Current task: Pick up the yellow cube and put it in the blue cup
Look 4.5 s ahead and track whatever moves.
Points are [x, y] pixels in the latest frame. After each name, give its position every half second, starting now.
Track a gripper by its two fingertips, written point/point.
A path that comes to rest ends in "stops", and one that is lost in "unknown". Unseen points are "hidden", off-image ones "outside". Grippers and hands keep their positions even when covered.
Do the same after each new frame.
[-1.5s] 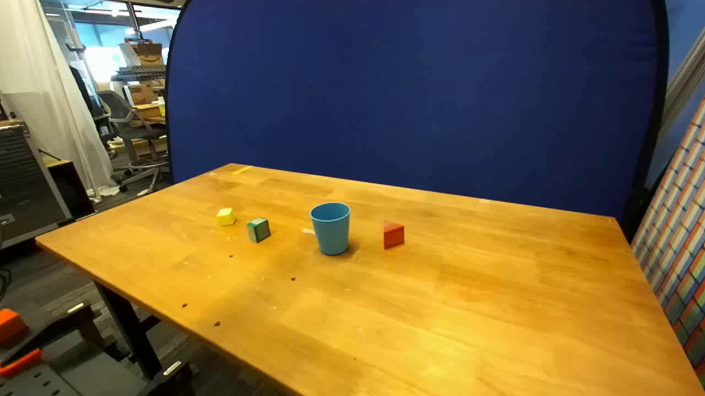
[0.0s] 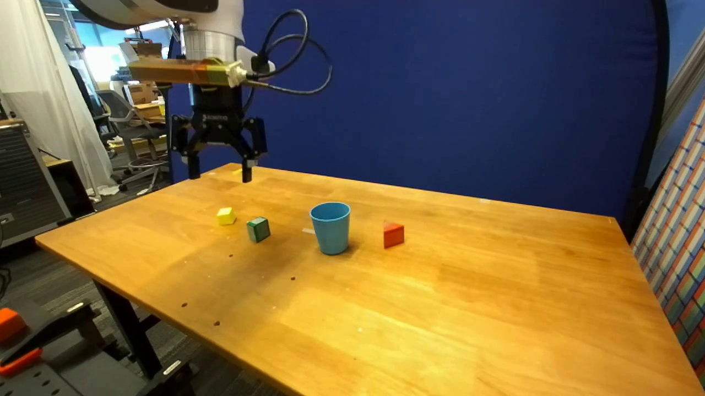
yellow cube: [226, 217] [226, 217] [226, 217] [226, 217] [225, 217] [226, 217] [254, 203] [285, 187] [336, 164] [354, 188]
gripper: [247, 182]/[198, 180] [238, 217]/[193, 218] [239, 228]/[196, 231] [236, 229]/[195, 233] [236, 224]/[197, 230] [234, 223]/[208, 228] [234, 223]/[219, 226] [293, 193]/[280, 197] [350, 168]/[337, 173] [365, 197]/[350, 200]

